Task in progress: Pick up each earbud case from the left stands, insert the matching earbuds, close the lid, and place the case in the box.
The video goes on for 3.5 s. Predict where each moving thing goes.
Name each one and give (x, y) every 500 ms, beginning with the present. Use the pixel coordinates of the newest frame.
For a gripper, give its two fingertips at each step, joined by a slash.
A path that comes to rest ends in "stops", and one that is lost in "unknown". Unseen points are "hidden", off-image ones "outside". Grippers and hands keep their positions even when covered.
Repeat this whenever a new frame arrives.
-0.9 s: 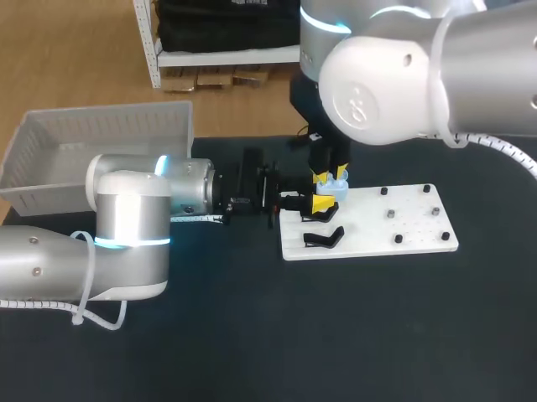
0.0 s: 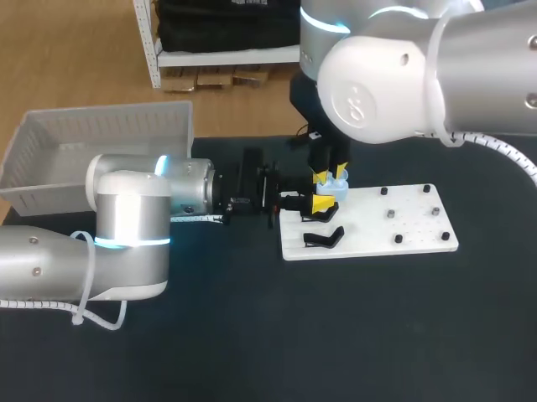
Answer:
light blue earbud case: (332, 188) (332, 188) (332, 188) (332, 188) (332, 188) (330, 188) (325, 190) (320, 191)
robot's right gripper: (325, 181)/(333, 178) (324, 181)/(332, 178) (323, 183)/(331, 180) (323, 186)/(331, 182) (309, 176)/(347, 163) (335, 163)/(384, 160) (337, 177)/(386, 173) (352, 139)/(404, 141)

